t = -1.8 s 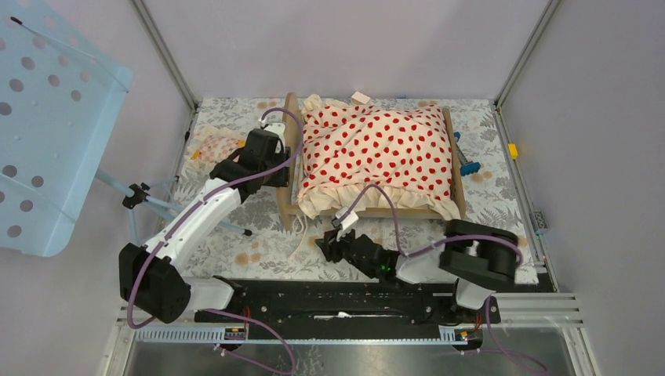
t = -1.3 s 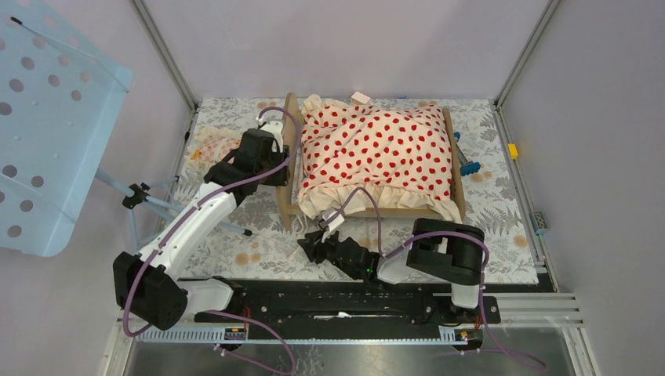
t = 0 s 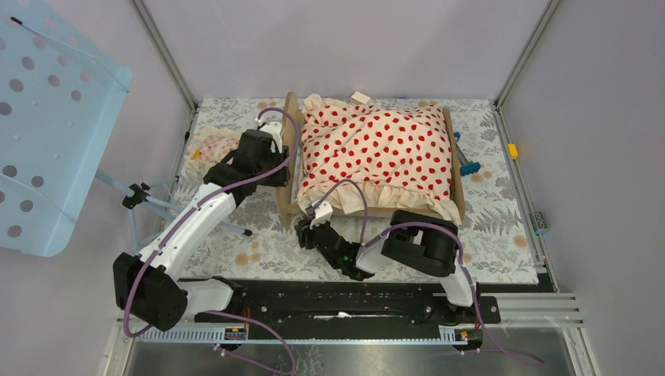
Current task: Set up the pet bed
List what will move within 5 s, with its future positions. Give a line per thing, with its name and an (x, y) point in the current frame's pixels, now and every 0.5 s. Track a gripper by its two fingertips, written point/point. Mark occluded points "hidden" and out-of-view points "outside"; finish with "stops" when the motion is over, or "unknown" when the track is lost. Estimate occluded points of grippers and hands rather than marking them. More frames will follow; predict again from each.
robot's left gripper: (277, 174)/(289, 175) (278, 174)/(289, 175) (278, 175)/(289, 176) (278, 176)/(290, 178) (279, 179)/(291, 181) (279, 180)/(291, 181) (279, 180)/(291, 181) (280, 170)/(291, 170) (269, 167)/(294, 167) (257, 199)/(283, 195) (253, 202)/(279, 198)
robot's right gripper: (296, 225)/(306, 220) (298, 220)/(300, 219) (306, 229)/(306, 229) (294, 239)/(294, 239) (284, 251)/(285, 250) (279, 272)/(280, 269) (303, 282)/(308, 276) (331, 245)/(337, 241) (336, 220)/(345, 216) (294, 254)/(306, 245) (273, 253)/(286, 246)

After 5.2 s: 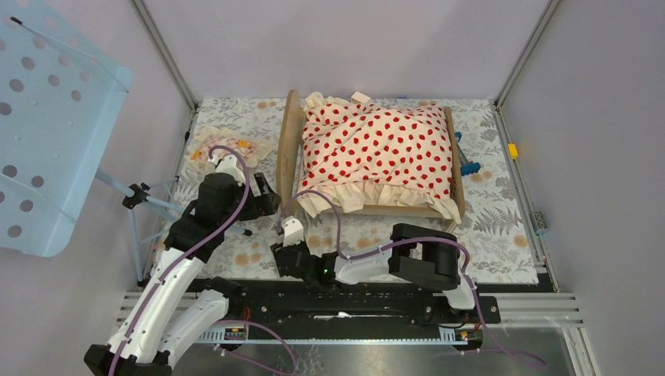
robot's left gripper: (253, 202)/(279, 198) (253, 202)/(279, 197) (253, 202)/(279, 197) (253, 202)/(279, 197) (255, 203)/(280, 198) (255, 205)/(281, 200) (262, 213)/(285, 205) (233, 210)/(254, 194) (218, 212)/(239, 194) stops
robot's right gripper: (277, 258)/(290, 251) (280, 260)/(287, 256) (285, 266)/(285, 266) (302, 244)/(302, 244) (326, 244)/(326, 244) (329, 246)/(338, 240) (318, 265)/(318, 246) (301, 261)/(291, 248) (307, 261)/(297, 250) (304, 258)/(295, 247) (300, 253)/(296, 248)

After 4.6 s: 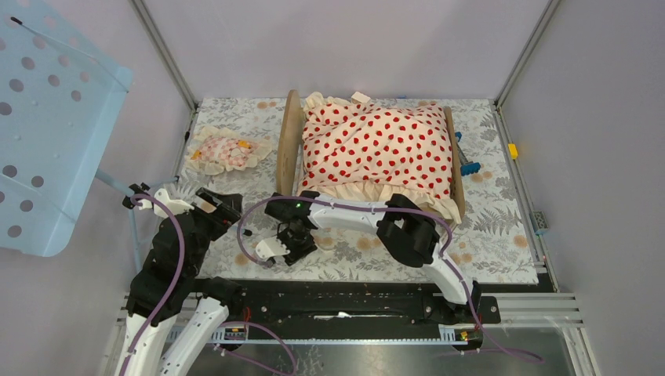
robot's left gripper: (218, 212)/(239, 194) (218, 212)/(239, 195) (218, 212)/(242, 195) (230, 205)/(254, 194) (256, 203)/(277, 200) (278, 210)/(293, 210) (295, 216)/(308, 219) (292, 211)/(306, 214) (298, 214)/(309, 217) (304, 217)/(304, 218) (302, 223)/(303, 223)
robot's right gripper: (304, 257)/(295, 247) (297, 250)/(296, 249) (299, 251)/(299, 251) (297, 236)/(297, 236) (301, 216)/(301, 216) (307, 206)/(307, 206) (305, 200)/(305, 200) (300, 203)/(300, 203) (300, 205)/(300, 205) (299, 204)/(299, 204) (317, 209)/(322, 209)

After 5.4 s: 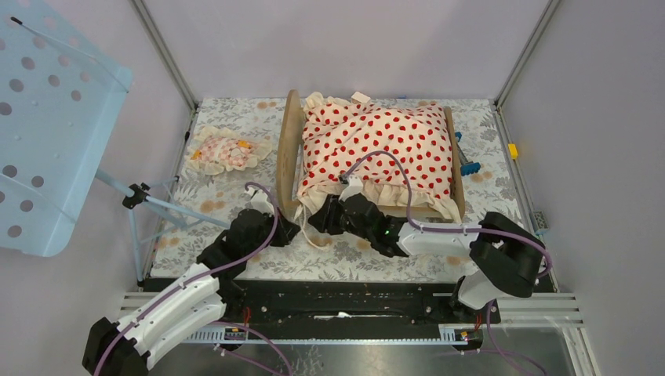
robot's right gripper: (309, 219)/(316, 219) (304, 218)/(312, 218) (296, 215)/(303, 215) (304, 215)/(304, 215) (306, 215)/(306, 215) (305, 215)/(305, 215) (307, 214)/(309, 213) (305, 209)/(306, 209) stops

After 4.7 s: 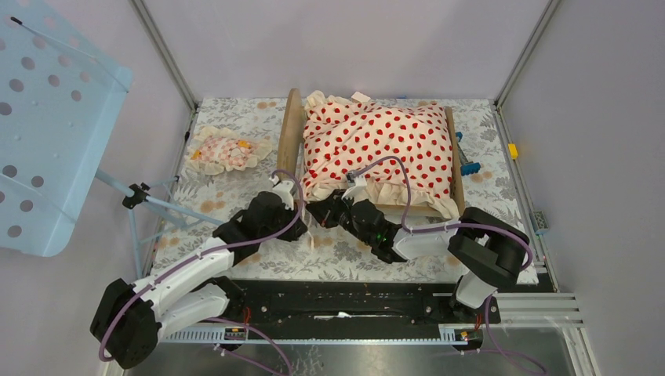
robot's left gripper: (306, 228)/(307, 228) (308, 236)/(308, 237) (312, 227)/(313, 227) (314, 222)/(314, 223) (316, 218)/(317, 219) (314, 221)/(315, 221) (312, 224)/(313, 224) (311, 224)/(312, 224) (311, 226)/(311, 226) (308, 227)/(309, 228) (300, 218)/(300, 218)
robot's right gripper: (308, 205)/(308, 205) (308, 206)/(308, 206) (309, 209)/(310, 209) (315, 207)/(321, 206) (329, 209)/(335, 210) (336, 212)/(342, 215) (340, 212)/(348, 215) (336, 217)/(343, 221) (324, 203)/(329, 208) (321, 210)/(326, 215) (326, 229)/(334, 232)

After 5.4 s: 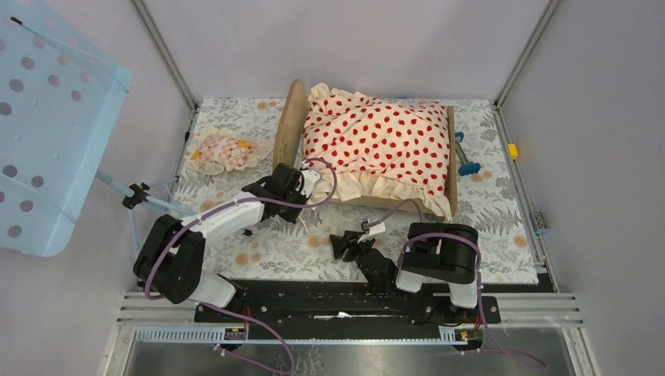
robot's right gripper: (330, 234)/(344, 230) (327, 241)/(341, 223) (324, 232)/(330, 214) (314, 225)/(317, 208) (311, 219)/(314, 203) (309, 217)/(311, 201) (306, 214)/(308, 198) (307, 205)/(308, 201) (312, 211)/(312, 211) (314, 214)/(316, 205) (309, 206)/(311, 196)

